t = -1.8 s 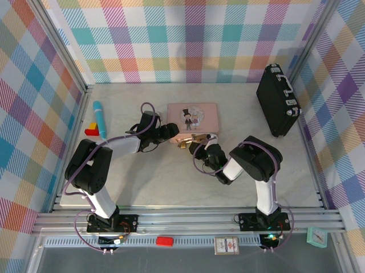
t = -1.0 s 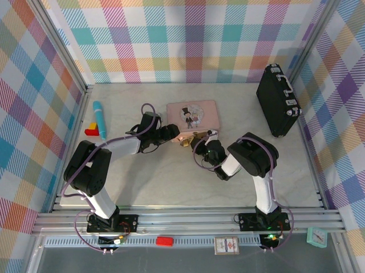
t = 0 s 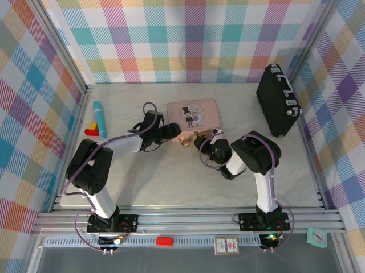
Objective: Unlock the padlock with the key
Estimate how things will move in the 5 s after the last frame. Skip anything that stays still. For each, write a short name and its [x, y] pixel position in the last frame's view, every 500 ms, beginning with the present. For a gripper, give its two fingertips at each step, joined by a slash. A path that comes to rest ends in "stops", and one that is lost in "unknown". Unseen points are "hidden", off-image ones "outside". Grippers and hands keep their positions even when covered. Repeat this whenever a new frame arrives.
pink box with cartoon lid: [194, 119] [194, 117] [195, 114] stops
brass padlock: [187, 140] [188, 138] [189, 135] [191, 134] hidden hidden hidden hidden [194, 137] stops
small metal key: [185, 145] [185, 142] [185, 139] [186, 139] [186, 139] [186, 139] [188, 141] [189, 141] [189, 141] stops
robot's left gripper: [169, 136]/[179, 131] [171, 133]/[181, 128] [172, 130]/[182, 125] [173, 128]/[184, 123] stops
robot's right gripper: [195, 137]/[198, 138] [192, 133]/[195, 135] [192, 132]/[196, 134] [191, 133]/[196, 136] [188, 134]/[194, 137] [188, 134]/[193, 135] [189, 135]/[192, 135] [192, 137]/[193, 137] [197, 137]/[198, 138] stops

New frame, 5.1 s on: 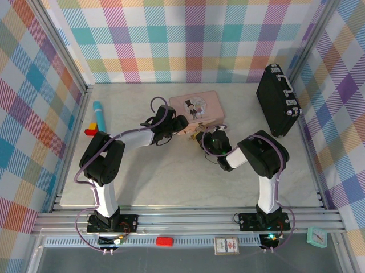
brass padlock: [197, 135] [201, 133] [207, 134] [212, 137] [210, 150] [205, 161] stops
small metal key: [190, 139] [195, 136] [201, 136] [206, 140] [205, 155] [200, 166] [202, 168] stops
robot's left gripper: [175, 129]/[185, 123] [176, 130]/[186, 123] [175, 130]/[186, 124] [168, 130]/[181, 125] [147, 145]/[162, 143] [134, 149]/[151, 148] [133, 149]/[151, 149] [125, 142]/[146, 141] [108, 138]/[129, 134] [117, 139]/[136, 139] [116, 134]/[135, 133]
robot's right gripper: [197, 134]/[198, 135] [204, 130]/[204, 131] [208, 132]/[208, 133] [213, 136]/[213, 137] [210, 149]/[211, 149] [205, 159]/[205, 160] [206, 162]/[212, 165] [218, 140]/[236, 139] [244, 138]/[264, 140] [243, 132]/[262, 133] [241, 132]/[260, 132]

